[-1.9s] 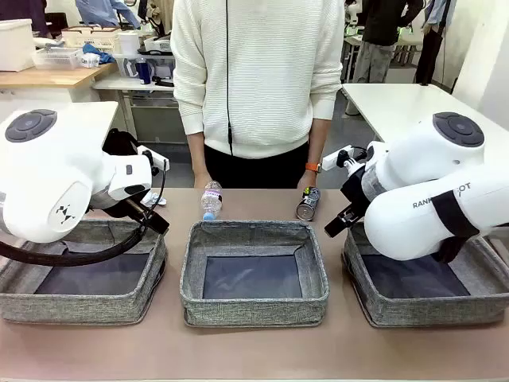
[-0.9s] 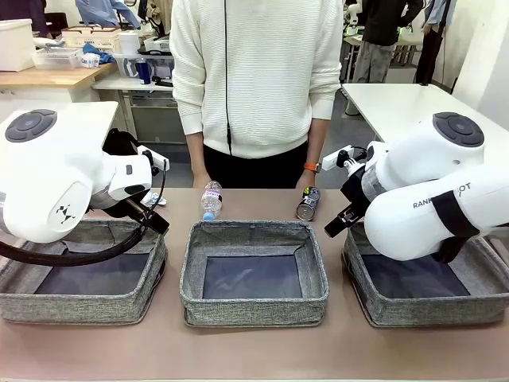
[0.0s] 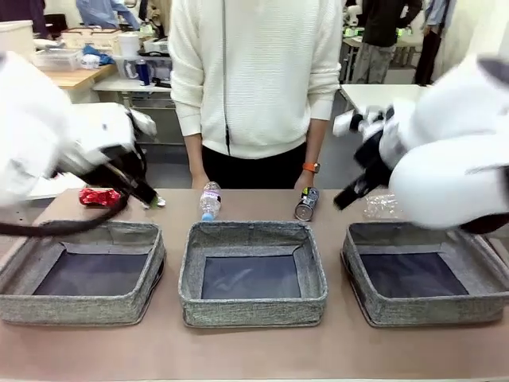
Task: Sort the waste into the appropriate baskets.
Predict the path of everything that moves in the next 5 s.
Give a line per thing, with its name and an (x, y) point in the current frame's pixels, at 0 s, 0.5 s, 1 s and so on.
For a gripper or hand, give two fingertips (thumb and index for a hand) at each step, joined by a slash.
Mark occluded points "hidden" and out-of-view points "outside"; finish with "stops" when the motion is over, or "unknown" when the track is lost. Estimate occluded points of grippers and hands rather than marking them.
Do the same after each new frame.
hand on the right: (294, 197)/(300, 209) (294, 197)/(300, 209) (294, 197)/(300, 209) (293, 197)/(298, 208) (293, 197)/(298, 208) (294, 193)/(300, 205) (285, 141)/(302, 161) (284, 143)/(303, 165) (282, 145)/(304, 169) stops
robot's left gripper: (155, 205)/(126, 189) (122, 164)/(90, 143) (117, 179)/(101, 176) (23, 134)/(31, 168) (30, 157)/(32, 194) (24, 147)/(28, 185) stops
robot's right gripper: (367, 186)/(339, 205) (416, 157)/(380, 179) (432, 166)/(400, 167) (501, 194)/(501, 154) (507, 198)/outside outside outside outside (491, 195)/(483, 155) (360, 188)/(326, 173) (345, 203)/(311, 190)

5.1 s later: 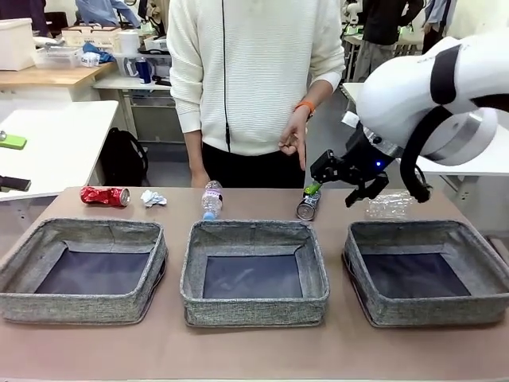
crushed black can: (308, 204) (308, 204) (308, 204) (308, 204) (308, 204) (310, 205) (313, 204) (323, 207) (342, 217) (331, 202) (304, 163)
hand on the left: (210, 193)/(202, 205) (211, 193)/(203, 205) (210, 193)/(202, 205) (210, 193)/(202, 205) (209, 193)/(201, 205) (209, 193)/(201, 205) (209, 193)/(201, 205) (206, 193)/(198, 205) (199, 195)/(193, 207) (194, 197)/(189, 209) (191, 198)/(186, 210)
hand on the right: (281, 145)/(304, 170) (280, 146)/(303, 172) (279, 146)/(302, 171) (278, 145)/(301, 171) (278, 145)/(300, 170) (278, 145)/(300, 170) (278, 145)/(300, 170) (280, 157)/(297, 179) (285, 189)/(293, 202) (281, 195)/(288, 206) (278, 194)/(285, 206)
robot's right gripper: (346, 203)/(312, 190) (350, 197)/(318, 185) (329, 203)/(299, 194) (326, 213)/(297, 204) (317, 212)/(302, 207) (317, 213)/(302, 207) (318, 212)/(304, 207) (330, 200)/(316, 192) (352, 217)/(331, 212) (348, 221)/(327, 216) (304, 167)/(277, 165)

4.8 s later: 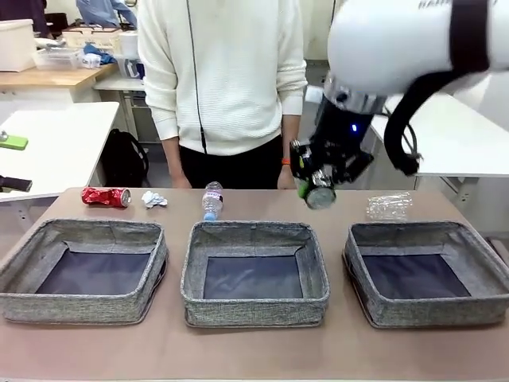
crushed black can: (320, 189) (281, 124) (257, 88) (251, 57) (248, 40) (247, 38) (247, 38) (247, 38) (247, 38) (247, 38) (246, 83)
hand on the left: (192, 198)/(186, 210) (190, 198)/(185, 210) (197, 197)/(192, 209) (202, 196)/(196, 208) stops
hand on the right: (278, 194)/(285, 206) (278, 194)/(285, 205) (282, 195)/(288, 207) (286, 196)/(292, 208) (288, 197)/(294, 209) (289, 197)/(294, 209) (289, 197)/(294, 209) (282, 190)/(288, 203) (255, 158)/(253, 173) (248, 167)/(255, 184) (247, 171)/(257, 189)
robot's right gripper: (322, 191)/(298, 189) (288, 136)/(256, 133) (270, 103)/(237, 99) (265, 76)/(230, 71) (264, 59)/(228, 55) stops

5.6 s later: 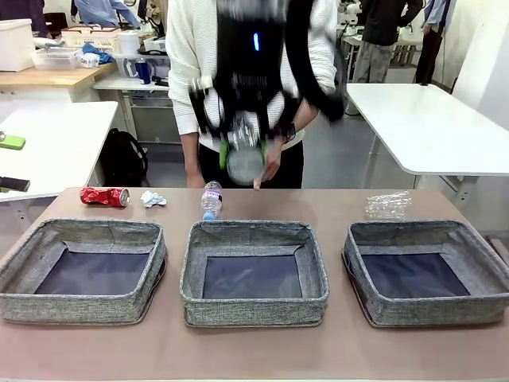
crushed black can: (244, 151) (251, 201) (258, 251) (262, 281) stops
hand on the left: (205, 194)/(199, 206) (205, 194)/(199, 206) (205, 194)/(199, 206) (204, 194)/(198, 206) (203, 195)/(196, 207) (195, 197)/(189, 209) (193, 198)/(187, 210) (199, 197)/(193, 209) (205, 197)/(199, 208) (210, 188)/(205, 199) (216, 179)/(212, 189)
hand on the right: (247, 172)/(257, 190) (247, 172)/(257, 190) (247, 172)/(257, 190) (246, 171)/(257, 189) (246, 169)/(257, 185) (269, 184)/(277, 198) (284, 194)/(291, 206) (287, 195)/(293, 207) (290, 197)/(296, 208) stops
robot's right gripper: (257, 157)/(226, 156) (271, 254)/(247, 252) (287, 256)/(242, 253) (286, 254)/(242, 250) (288, 251)/(242, 246) (330, 215)/(274, 195) (413, 198)/(397, 137) (457, 174)/(484, 122) (453, 180)/(472, 126) (456, 180)/(475, 125) (456, 180)/(476, 125)

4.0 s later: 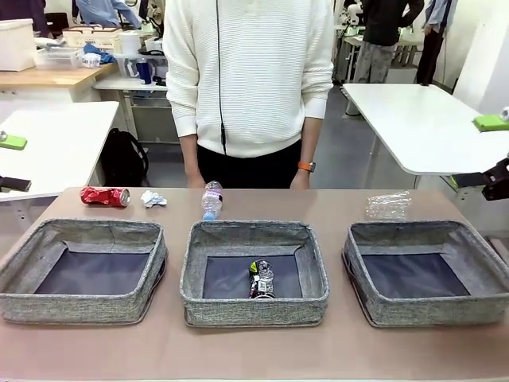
hand on the left: (205, 197)/(199, 208) (210, 188)/(205, 199) (216, 179)/(212, 189) (229, 144)/(221, 163) (230, 146)/(216, 167) stops
robot's left gripper: (24, 148)/(28, 185) (24, 148)/(28, 185) (24, 148)/(28, 185) (24, 148)/(28, 185) (24, 148)/(28, 185) (24, 148)/(28, 185) (104, 146)/(87, 168) (213, 204)/(180, 207) (212, 200)/(179, 204) (216, 189)/(179, 194) (228, 193)/(194, 194)

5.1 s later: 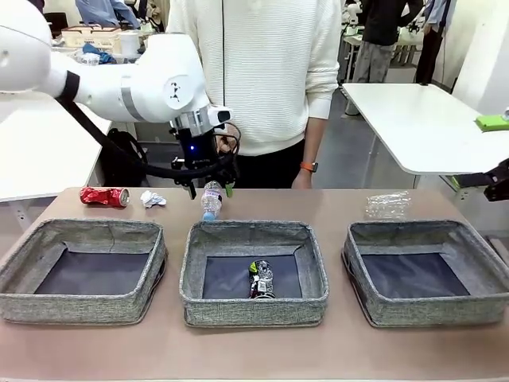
clear plastic bottle with blue cap: (212, 201) (212, 201) (212, 201) (212, 201) (211, 201) (209, 200) (200, 197) (193, 191) (191, 182) (190, 172) (188, 163)
hand on the left: (229, 150)/(215, 170) (229, 150)/(215, 170) (229, 150)/(215, 170) (229, 150)/(215, 170) (229, 150)/(214, 170) (228, 150)/(214, 170) (226, 152)/(213, 171) (222, 158)/(210, 176) (215, 169)/(205, 185) (208, 181)/(199, 195) (202, 192)/(194, 205)
hand on the right: (292, 197)/(297, 208) (292, 197)/(297, 208) (291, 197)/(297, 208) (291, 197)/(297, 208) (291, 197)/(296, 208) (290, 197)/(295, 208) (287, 197)/(292, 208) (284, 196)/(290, 208) stops
robot's left gripper: (229, 197)/(195, 198) (227, 201)/(196, 202) (223, 203)/(194, 203) (225, 203)/(197, 204) (214, 206)/(208, 206) (215, 204)/(207, 204) (211, 205)/(204, 205) (179, 193)/(172, 192) (172, 189)/(164, 189) (172, 189)/(164, 189) (184, 186)/(176, 187)

